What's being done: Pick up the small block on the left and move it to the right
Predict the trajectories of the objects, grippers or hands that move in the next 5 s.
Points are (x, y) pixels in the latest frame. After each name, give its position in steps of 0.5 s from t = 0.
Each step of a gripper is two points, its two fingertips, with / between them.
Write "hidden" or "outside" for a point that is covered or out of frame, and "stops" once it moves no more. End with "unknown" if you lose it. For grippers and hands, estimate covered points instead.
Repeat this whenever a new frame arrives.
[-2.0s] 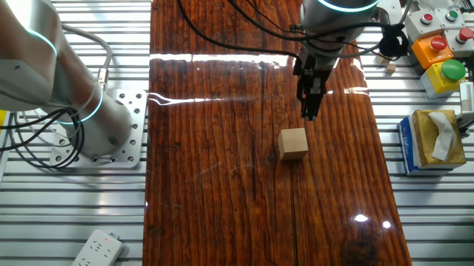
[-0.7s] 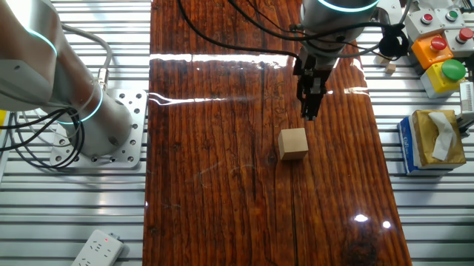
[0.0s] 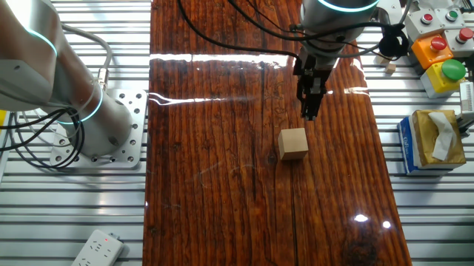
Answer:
gripper: (302, 77)/(305, 116) (302, 77)/(305, 116) (303, 81)/(303, 114) (304, 93)/(304, 105) (304, 93)/(304, 105) (305, 93)/(304, 105) (305, 93)/(304, 105) (305, 93)/(304, 105) (311, 113)/(311, 124) (310, 105)/(311, 130) (309, 97)/(310, 122)

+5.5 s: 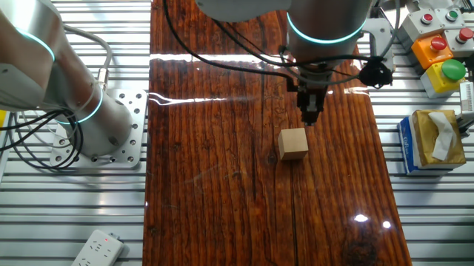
gripper: (308, 94)/(308, 118) (304, 91)/(303, 115) (299, 92)/(298, 116) (298, 99)/(297, 123) (301, 108)/(302, 133) (309, 108)/(311, 141) (314, 113)/(316, 146) (312, 117)/(314, 150) (311, 119)/(313, 151) stops

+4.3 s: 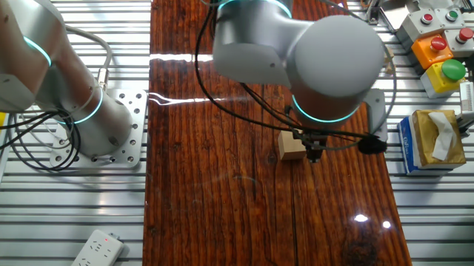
gripper: (311, 120)/(312, 152) (311, 122)/(311, 153) (310, 122)/(310, 153) (309, 124)/(310, 153) (309, 124)/(311, 154) (307, 124)/(308, 154) (304, 129)/(305, 152) (304, 130)/(304, 152) (303, 126)/(303, 156) stops

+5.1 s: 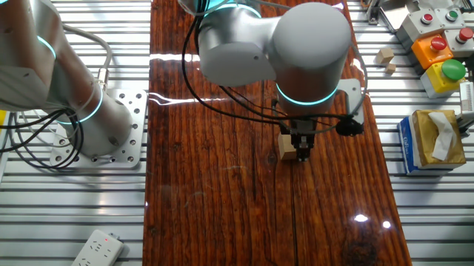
tan wooden block: (293, 144) (293, 144) (294, 143) (296, 140) (297, 132) (302, 113) (306, 100) (308, 89) (310, 78) (310, 68) (311, 60)
gripper: (301, 127)/(303, 155) (301, 132)/(302, 154) (303, 131)/(305, 153) (305, 127)/(307, 150) (308, 121)/(308, 144) (316, 103)/(316, 126) (319, 86)/(318, 108) (321, 78)/(319, 99) (322, 67)/(319, 88) (324, 56)/(319, 76) (322, 47)/(318, 67)

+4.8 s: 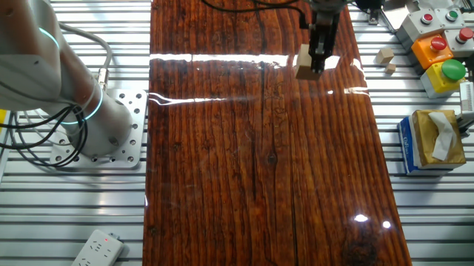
tan wooden block: (310, 62) (313, 57) (316, 52) (318, 47) (318, 48) (318, 48) (318, 49) (318, 50) (318, 51) (318, 51) (315, 40)
gripper: (322, 50)/(318, 70) (324, 43)/(321, 64) (330, 37)/(328, 57) (331, 37)/(328, 57) (331, 37)/(328, 57) (330, 37)/(328, 57) (330, 37)/(328, 57) (327, 37)/(330, 57) (326, 37)/(333, 57) (325, 37)/(333, 56) (319, 30)/(325, 49)

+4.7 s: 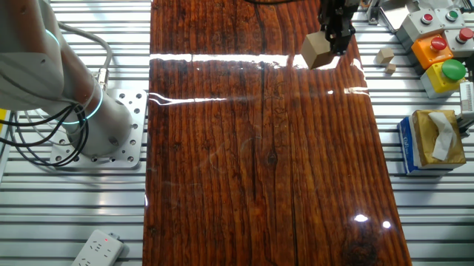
tan wooden block: (318, 50) (312, 34) (307, 17) (303, 5) (301, 1) (299, 1) (298, 1) (298, 1) (297, 3) (296, 5) (295, 7)
gripper: (325, 36)/(333, 55) (316, 25)/(321, 44) (315, 5)/(316, 24) outside/(313, 9) outside/(309, 3) outside outside/(306, 0) outside/(306, 3) outside/(305, 7) outside/(304, 10) outside/(303, 13)

